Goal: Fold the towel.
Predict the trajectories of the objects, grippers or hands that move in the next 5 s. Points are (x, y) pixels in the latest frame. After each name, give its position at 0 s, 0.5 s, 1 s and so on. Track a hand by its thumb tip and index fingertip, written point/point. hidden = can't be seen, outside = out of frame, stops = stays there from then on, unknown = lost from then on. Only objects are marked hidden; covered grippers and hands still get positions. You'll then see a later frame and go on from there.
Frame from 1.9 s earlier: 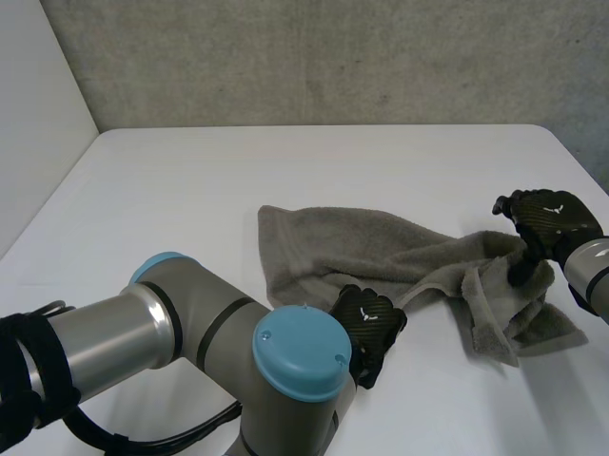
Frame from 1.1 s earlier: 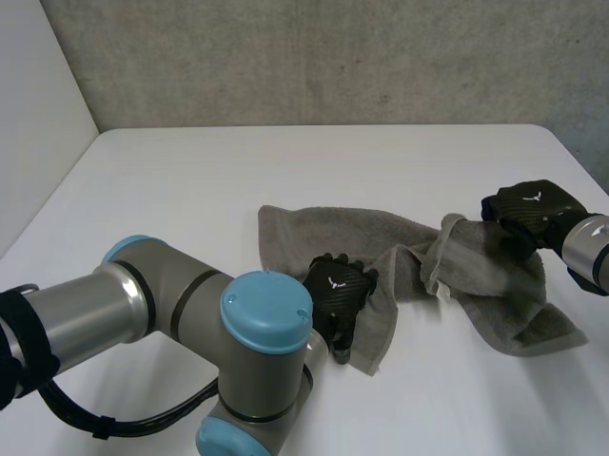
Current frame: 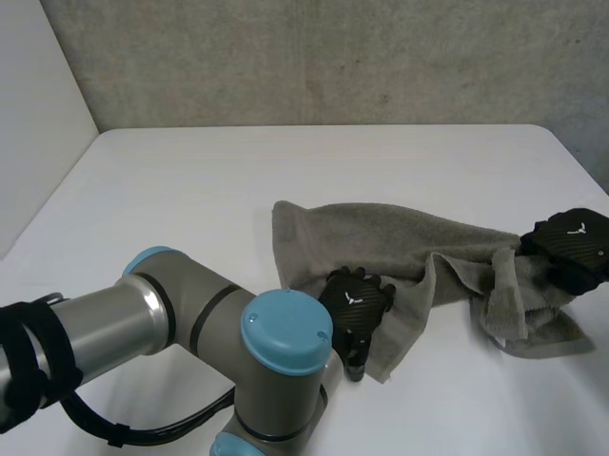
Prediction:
gray towel: (411, 273) (411, 275) (411, 275) (410, 274) (410, 274) (392, 263) (363, 245) (334, 227) (340, 253) (343, 260) (326, 202)
left hand: (355, 375)/(391, 293) (371, 369)/(411, 313) (377, 359)/(415, 302) (381, 358)/(418, 304) (386, 356)/(421, 307) (343, 321)/(373, 278) (269, 263)/(290, 227) (196, 205)/(208, 177) (175, 223)/(188, 188) (173, 223)/(187, 187) outside
right hand: (554, 280)/(522, 247) (543, 293)/(514, 264) (540, 295)/(512, 266) (535, 302)/(508, 273) (529, 309)/(505, 279) (508, 291)/(483, 261) (475, 257)/(448, 227) (442, 223)/(414, 192) (472, 297)/(422, 254) (443, 338)/(410, 254) outside

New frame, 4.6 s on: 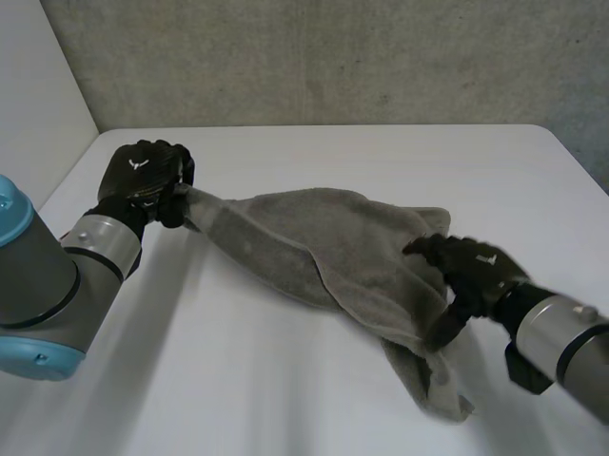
gray towel: (343, 260) (322, 188) (302, 115) (274, 136) (327, 218) (339, 232) (335, 223) (337, 201) (292, 140) (304, 191) (307, 212)
left hand: (173, 221)/(187, 185) outside outside (143, 114)/(152, 84) (147, 220)/(167, 184) (144, 270)/(177, 226) (105, 190)/(129, 142) (131, 133)/(143, 95) (126, 99)/(136, 61) (121, 196)/(135, 161) (105, 214)/(118, 180)
right hand: (433, 343)/(406, 250) outside outside (450, 202)/(418, 163) (446, 284)/(409, 245) (453, 290)/(414, 248) (510, 223)/(464, 181) (486, 136)/(452, 97) (459, 150)/(425, 113) (442, 251)/(409, 214) (438, 284)/(420, 251)

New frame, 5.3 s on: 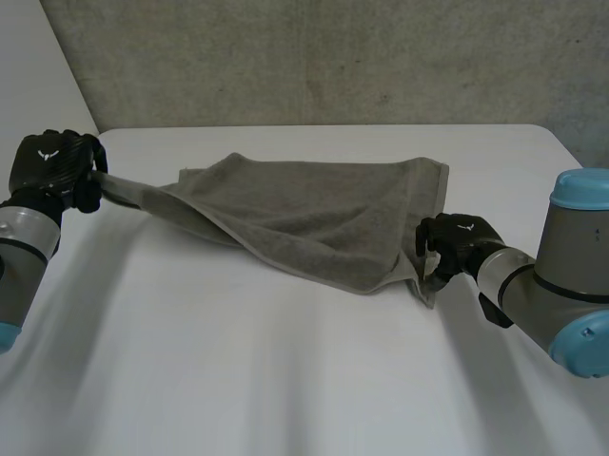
gray towel: (304, 216) (304, 216) (304, 216) (299, 213) (298, 215) (330, 245) (345, 249) (349, 252) (350, 255) (350, 255) (371, 255)
left hand: (89, 206)/(101, 172) (89, 206)/(101, 172) (89, 207)/(101, 173) (87, 205)/(99, 171) (79, 205)/(95, 167) (96, 229)/(119, 188) (144, 222)/(157, 192) (164, 220)/(172, 164) (168, 231)/(180, 152) (160, 270)/(191, 195) (164, 286)/(196, 211)
right hand: (431, 285)/(421, 251) (420, 299)/(408, 250) (434, 276)/(422, 248) (439, 257)/(428, 230) (502, 224)/(482, 193) (562, 211)/(532, 182) (529, 209)/(507, 184) (521, 197)/(504, 146) (528, 208)/(508, 132) (517, 281)/(491, 221) (560, 277)/(540, 240)

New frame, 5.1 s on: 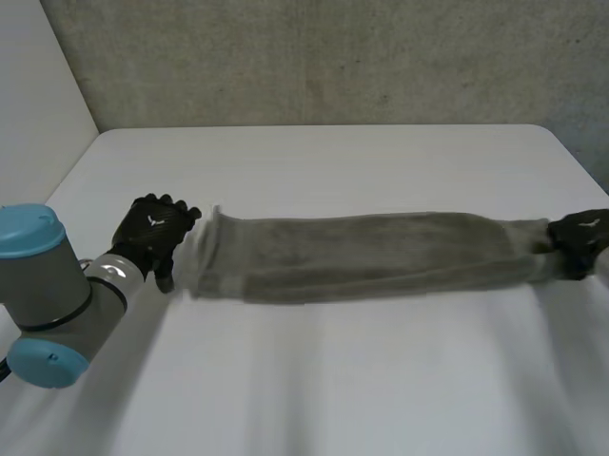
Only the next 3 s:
gray towel: (376, 255) (368, 258) (349, 264) (344, 265) (344, 262) (311, 264) (317, 266)
left hand: (166, 288)/(197, 213) (166, 247)/(191, 160) (218, 235)/(241, 145) (265, 262)/(297, 189) (257, 266)/(279, 184) (220, 240)/(233, 156) (268, 248)/(280, 165)
right hand: (572, 273)/(553, 239) (393, 218)/(361, 178) (360, 239)/(312, 177) (424, 298)/(390, 256) (404, 256)/(382, 223) (268, 304)/(246, 275) (357, 278)/(323, 200)

